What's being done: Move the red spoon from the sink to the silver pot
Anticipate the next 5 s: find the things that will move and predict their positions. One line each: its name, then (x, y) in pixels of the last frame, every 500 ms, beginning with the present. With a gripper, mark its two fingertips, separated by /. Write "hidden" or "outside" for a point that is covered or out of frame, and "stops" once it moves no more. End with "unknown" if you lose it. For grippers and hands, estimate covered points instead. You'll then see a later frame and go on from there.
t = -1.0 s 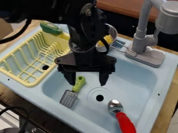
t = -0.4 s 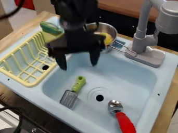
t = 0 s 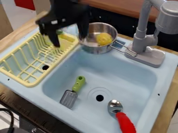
red-handled spoon: (122, 118) (122, 118) (122, 118) (122, 118) (122, 118) (123, 121) (114, 97) (102, 68) (101, 43) (104, 30) (106, 30)
black robot gripper: (57, 47)/(84, 39) (62, 45)/(86, 34) (82, 75)/(108, 65) (102, 110)/(128, 99) (110, 131)/(134, 117) (118, 132)/(130, 124) (109, 108)/(121, 100) (97, 79)/(110, 71) (98, 54)/(110, 46) (102, 40)/(111, 33) (105, 40)/(113, 33)

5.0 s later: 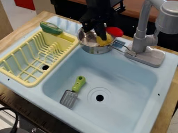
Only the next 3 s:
red-handled spoon: (106, 30) (103, 30) (103, 31) (103, 39) (102, 41) stops
black robot gripper: (105, 40)/(113, 33) (102, 41)/(111, 33) (103, 42)/(112, 34) (100, 45)/(114, 34) (96, 45)/(113, 33) (92, 44)/(111, 32) (89, 43)/(109, 31)

